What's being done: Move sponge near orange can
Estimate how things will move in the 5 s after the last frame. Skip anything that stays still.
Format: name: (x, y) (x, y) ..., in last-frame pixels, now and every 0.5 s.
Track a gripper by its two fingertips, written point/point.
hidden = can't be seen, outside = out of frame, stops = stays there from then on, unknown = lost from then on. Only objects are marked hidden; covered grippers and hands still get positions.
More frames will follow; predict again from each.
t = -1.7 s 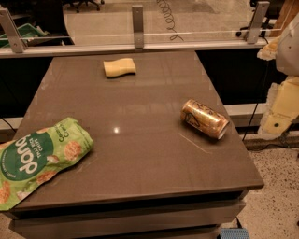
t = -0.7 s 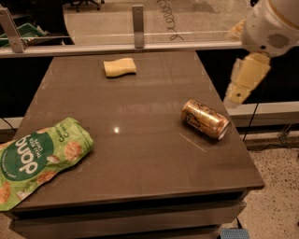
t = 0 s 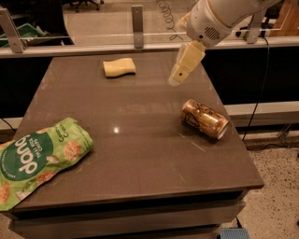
yellow sponge: (120, 68) (120, 68) (120, 68) (120, 68) (120, 68) (120, 68) (120, 68) (120, 68) (120, 67) (121, 66) (125, 62)
robot gripper with yellow fingers: (173, 84)/(174, 79) (173, 83)/(173, 79) (164, 77)/(164, 73) (152, 71)/(151, 66) (141, 73)/(141, 66) (130, 76)/(131, 67) (120, 78)/(122, 66) (114, 79)/(116, 65) (114, 77)/(115, 65) (117, 75)/(117, 64) (121, 71)/(121, 60)

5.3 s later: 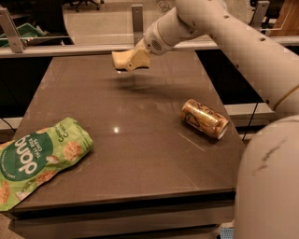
yellow sponge: (131, 60) (146, 69) (158, 77) (169, 83) (179, 90) (184, 90) (189, 91) (184, 88) (177, 86) (172, 88) (171, 92)
robot gripper with yellow fingers: (128, 70)/(126, 59) (146, 79)/(141, 67) (159, 86)/(153, 74) (170, 92)/(164, 81) (181, 99)/(175, 87) (185, 99)/(179, 88) (189, 99)/(184, 88) (182, 96)/(180, 85) (174, 94)/(174, 83) (168, 94)/(169, 84) (164, 99)/(167, 89)

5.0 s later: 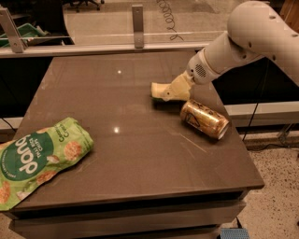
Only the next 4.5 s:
yellow sponge: (171, 92) (172, 96) (172, 98) stops
robot gripper with yellow fingers: (164, 99)/(167, 89) (166, 103)/(169, 92) (166, 105)/(169, 94) (164, 106)/(168, 93) (163, 107)/(168, 92) (167, 105)/(172, 91) (180, 97)/(183, 87) (198, 88)/(200, 81) (217, 83)/(219, 76) (230, 79)/(232, 72)

